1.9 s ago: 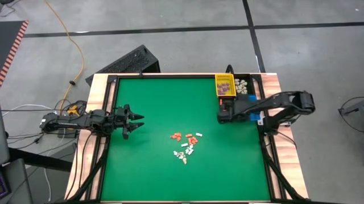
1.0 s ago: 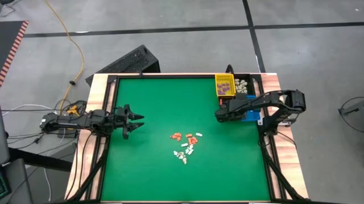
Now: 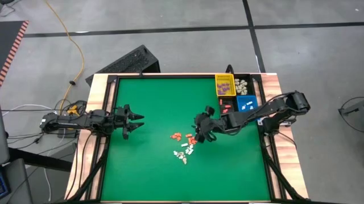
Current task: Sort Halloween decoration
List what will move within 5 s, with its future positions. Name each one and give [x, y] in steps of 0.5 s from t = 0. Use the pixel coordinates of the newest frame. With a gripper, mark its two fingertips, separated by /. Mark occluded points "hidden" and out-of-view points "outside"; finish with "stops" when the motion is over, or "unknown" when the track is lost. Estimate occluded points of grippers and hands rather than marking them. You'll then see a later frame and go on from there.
white candy piece: hidden hidden [199, 134] [199, 134] [199, 134] [198, 133] [198, 126] [208, 111] hidden hidden hidden
robot's right gripper: [191, 125]/[194, 118] [195, 134]/[197, 127] [199, 136]/[201, 130] [195, 136]/[197, 131] [198, 135]/[199, 133] [197, 134]/[197, 133] [194, 126]/[195, 125] [204, 112]/[205, 111] [222, 98]/[223, 98] [236, 96]/[238, 96] [244, 98]/[246, 99]

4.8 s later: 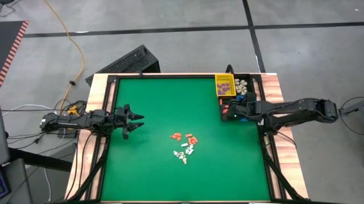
robot's left gripper: [144, 118]/[144, 123] [144, 118]/[144, 123] [144, 118]/[144, 123] [144, 118]/[144, 123] [144, 118]/[144, 123] [144, 118]/[144, 123] [143, 113]/[144, 118] [143, 123]/[142, 127] [135, 115]/[130, 118] [139, 132]/[135, 138] [143, 140]/[140, 147]
robot's right gripper: [242, 98]/[243, 98] [246, 100]/[248, 100] [244, 100]/[249, 101] [210, 103]/[213, 99] [195, 136]/[196, 131] [185, 156]/[186, 149] [183, 156]/[184, 149] [186, 160]/[187, 152] [188, 152]/[190, 144] [184, 147]/[185, 140] [184, 146]/[184, 139]

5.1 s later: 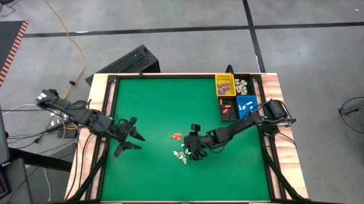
white candy piece: [184, 145] [184, 145] hidden hidden hidden hidden hidden hidden hidden hidden [246, 114]
robot's left gripper: [145, 141]/[142, 148] [149, 138]/[147, 145] [149, 137]/[148, 143] [149, 137]/[148, 143] [151, 127]/[150, 133] [167, 133]/[166, 139] [181, 144]/[177, 150] [178, 146]/[175, 152] [169, 133]/[166, 139] [150, 125]/[148, 131] [148, 127]/[146, 132]
robot's right gripper: [183, 146]/[184, 139] [184, 148]/[185, 141] [184, 147]/[184, 143] [183, 144]/[183, 144] [192, 116]/[193, 115] [227, 102]/[228, 101] [245, 104]/[246, 104] [245, 102]/[249, 103] [237, 104]/[245, 105] [218, 107]/[225, 105] [193, 122]/[198, 116]

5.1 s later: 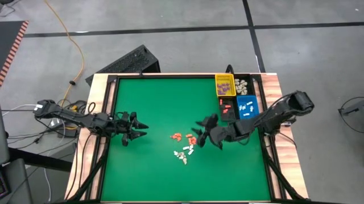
orange candy piece: [189, 135] [189, 135] [189, 135] [189, 135] [189, 133] [188, 130] hidden hidden hidden hidden [233, 114]
robot's right gripper: [191, 128]/[195, 122] [183, 147]/[186, 140] [186, 142]/[189, 135] [188, 137]/[190, 130] [190, 133]/[191, 129] [189, 130]/[189, 130] [201, 120]/[201, 120] [227, 109]/[227, 109] [232, 103]/[232, 103] [230, 105]/[230, 105] [232, 109]/[235, 107]

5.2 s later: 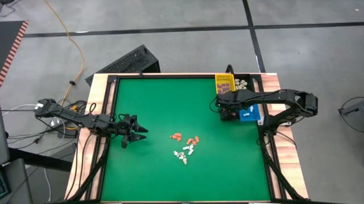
robot's right gripper: [230, 109]/[235, 106] [203, 110]/[206, 105] [177, 136]/[178, 130] [169, 140]/[170, 133] [171, 138]/[172, 132] [171, 137]/[171, 132] [171, 138]/[172, 134] [169, 131]/[169, 131] [194, 102]/[195, 101] [223, 103]/[224, 102] [224, 104]/[229, 103]

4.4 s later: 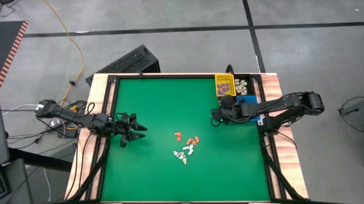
orange candy piece: [197, 139] [197, 139] [197, 139] [197, 139] [197, 138] [199, 136] [207, 127] [215, 118] [223, 106] [225, 106] hidden
robot's right gripper: [221, 102]/[222, 102] [224, 104]/[228, 103] [209, 111]/[214, 106] [198, 131]/[202, 126] [192, 137]/[197, 133] [196, 139]/[198, 137] [198, 135]/[199, 135] [217, 114]/[218, 113] [230, 107]/[232, 106] [230, 104]/[231, 103] [227, 104]/[232, 102]

